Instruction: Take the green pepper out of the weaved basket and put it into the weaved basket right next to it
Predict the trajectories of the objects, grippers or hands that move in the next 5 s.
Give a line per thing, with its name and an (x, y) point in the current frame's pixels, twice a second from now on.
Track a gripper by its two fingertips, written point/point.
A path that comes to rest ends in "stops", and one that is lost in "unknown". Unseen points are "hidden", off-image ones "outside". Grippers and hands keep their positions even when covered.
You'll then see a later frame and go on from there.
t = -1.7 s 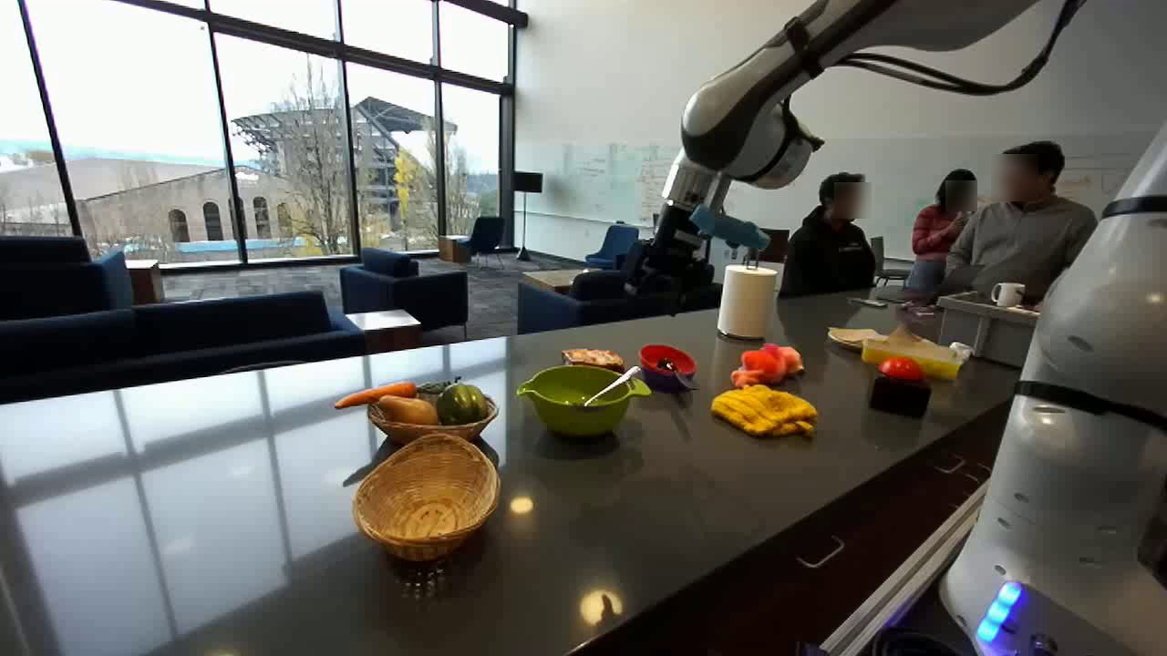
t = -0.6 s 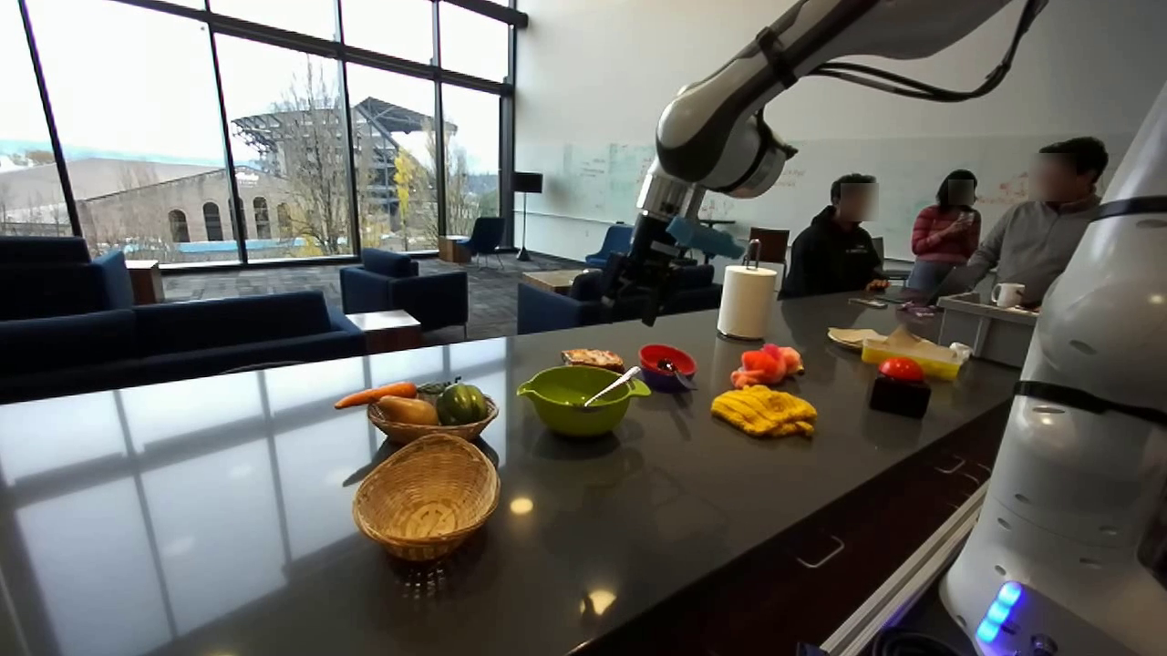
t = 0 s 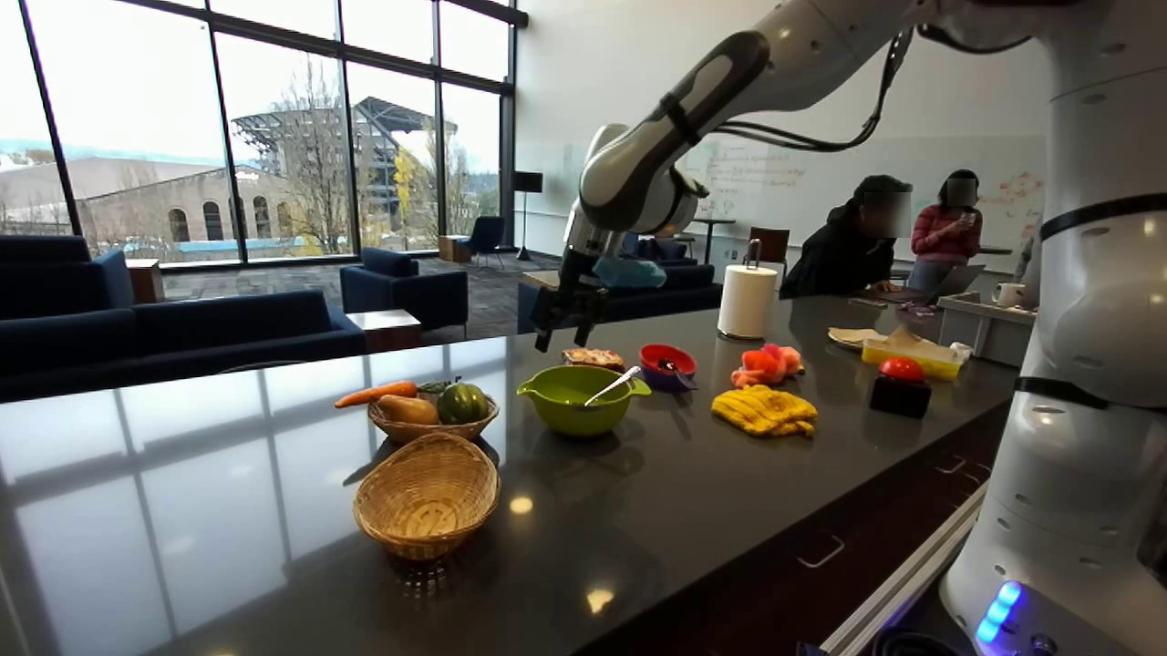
gripper: (579, 345)/(544, 350) (539, 355)/(505, 362) (504, 355)/(470, 361) (490, 360)/(456, 364) (480, 372)/(445, 377) (466, 382)/(445, 385) (457, 380)/(456, 380) (465, 380)/(450, 381) (473, 373)/(439, 376) stops

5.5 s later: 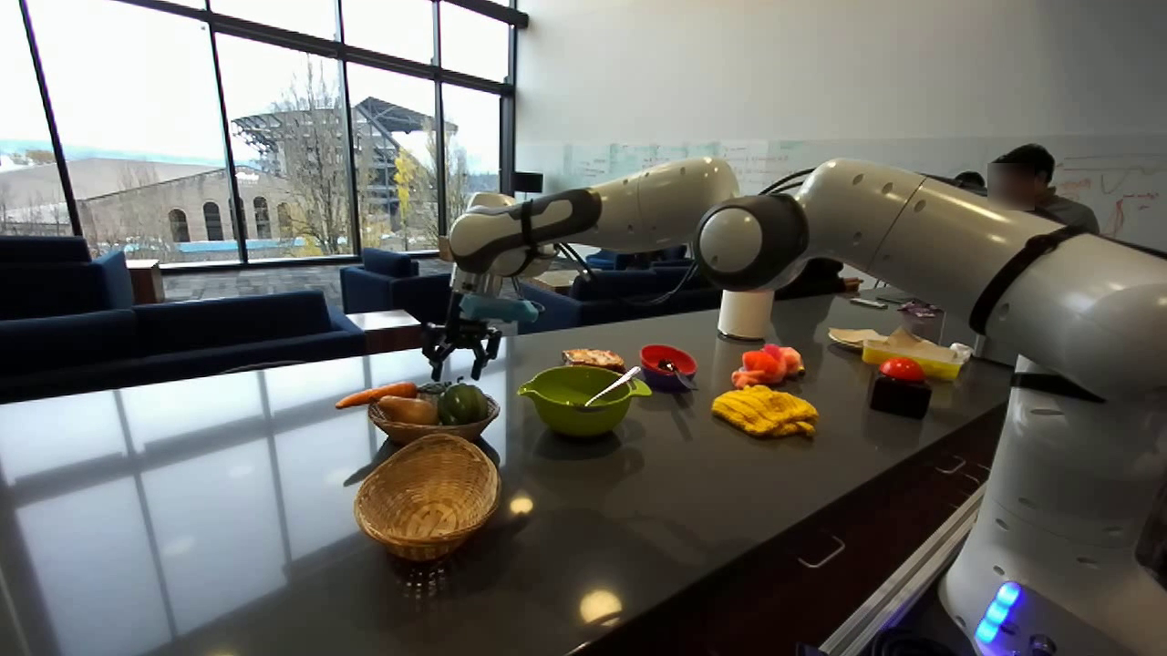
green bell pepper: (461, 406) (461, 406) (461, 406) (461, 399) (459, 386) (460, 365) (458, 351) (435, 362) (442, 380) (457, 411) (472, 435)
gripper: (475, 377)/(438, 378) (464, 383)/(451, 383) (460, 383)/(458, 383) (458, 376)/(455, 377) (457, 359)/(454, 359) (458, 339)/(455, 339) (458, 320)/(455, 320) (434, 330)/(431, 331) (435, 348)/(431, 348) (448, 367)/(444, 367) (464, 408)/(461, 409)

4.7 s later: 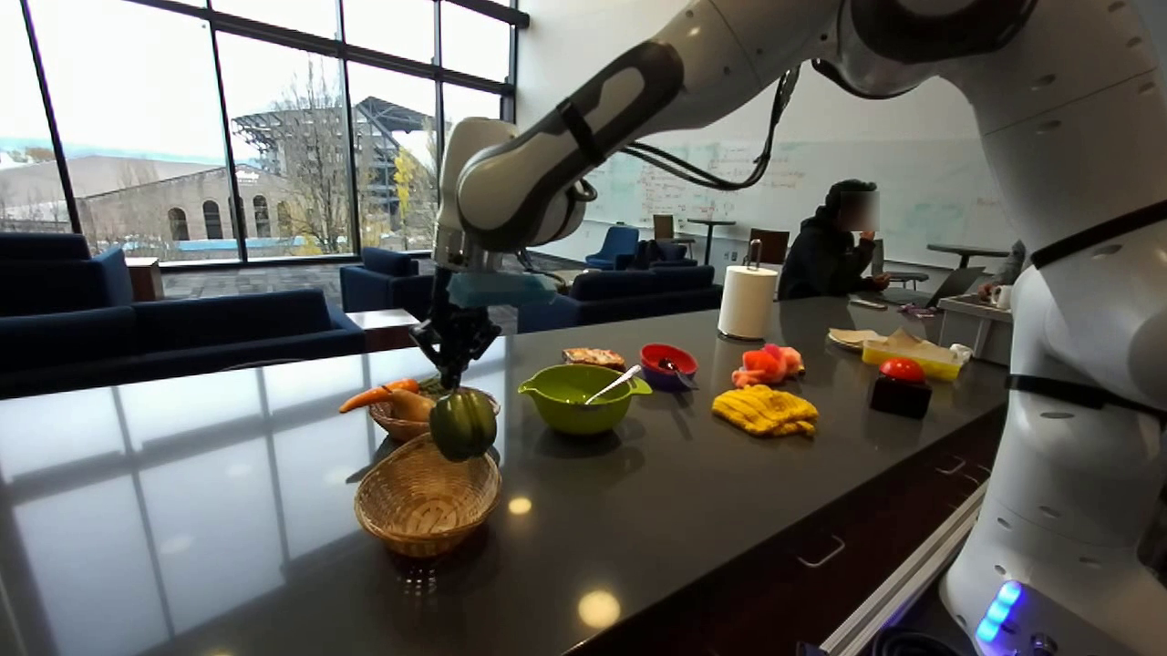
green bell pepper: (463, 423) (477, 441) (474, 446) (467, 448) (459, 451) (446, 459) (435, 468) (431, 480) stops
gripper: (453, 385)/(449, 386) (465, 407)/(462, 408) (453, 397)/(449, 398) (441, 402)/(439, 403) (431, 407)/(429, 408) (417, 417)/(415, 419) (407, 425)/(404, 427) (406, 424)/(396, 429) (418, 401)/(390, 414) (459, 361)/(423, 374) (507, 344)/(470, 356)

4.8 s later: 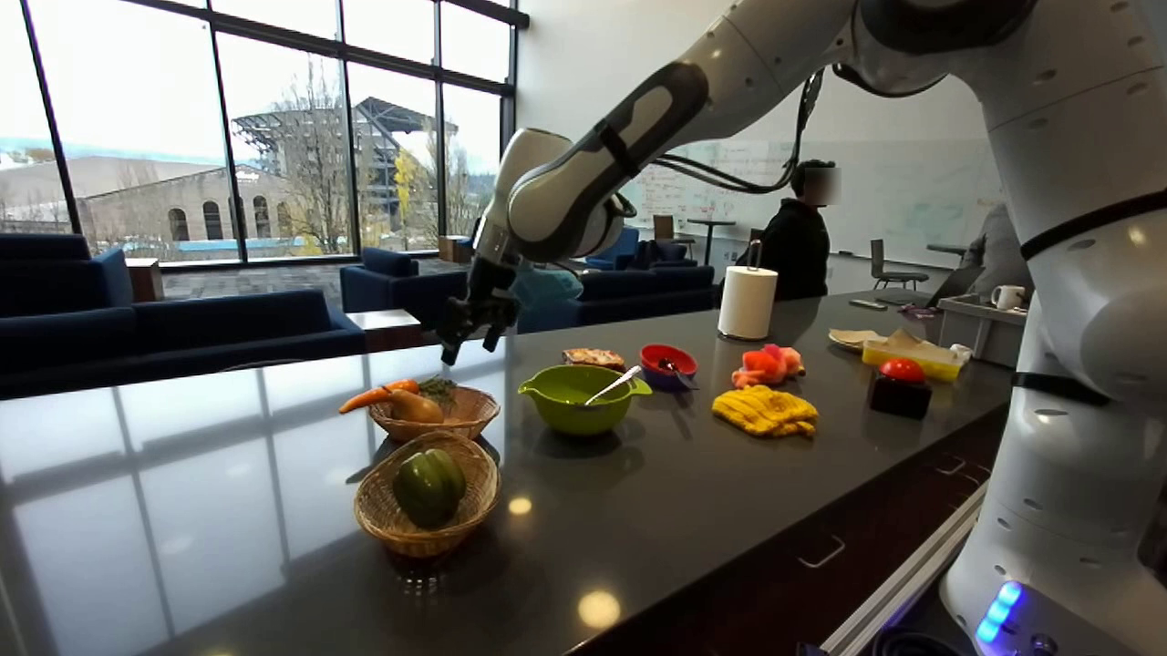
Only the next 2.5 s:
gripper: (487, 349)/(450, 361) (539, 336)/(501, 347) (592, 324)/(551, 333) (624, 327)/(581, 333) (655, 327)/(615, 332) (682, 324)/(645, 331)

